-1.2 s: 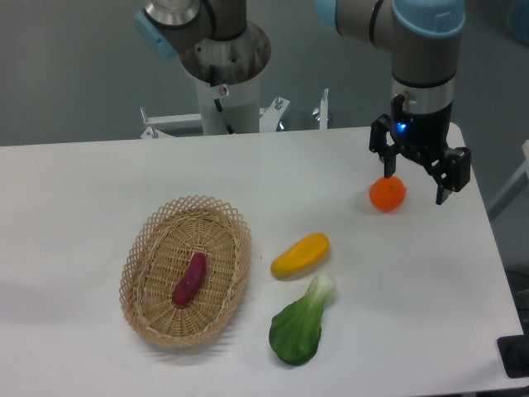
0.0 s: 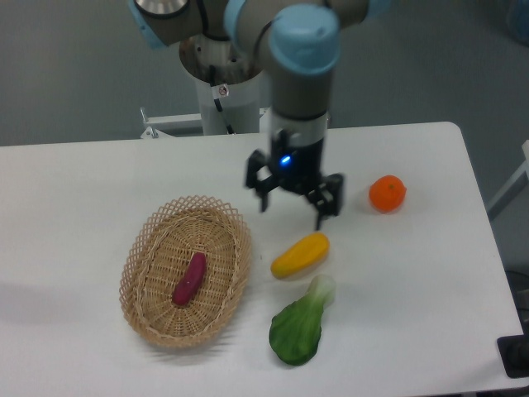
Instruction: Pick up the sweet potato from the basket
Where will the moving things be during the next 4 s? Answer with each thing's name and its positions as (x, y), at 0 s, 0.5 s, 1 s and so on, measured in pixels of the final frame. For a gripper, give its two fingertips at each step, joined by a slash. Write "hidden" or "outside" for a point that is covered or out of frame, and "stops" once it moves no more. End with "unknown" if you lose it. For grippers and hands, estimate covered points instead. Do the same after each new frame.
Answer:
purple sweet potato: (189, 279) (189, 279) (189, 279) (189, 279) (189, 279) (190, 280) (216, 279) (295, 252) (368, 221)
gripper: (317, 223)/(266, 208) (232, 264)/(187, 245) (206, 284)/(169, 263) (200, 285)/(164, 264) (200, 287)/(179, 274) (192, 284)/(187, 281) (217, 287)/(211, 284) (303, 255)/(296, 251) (378, 223)/(371, 219)

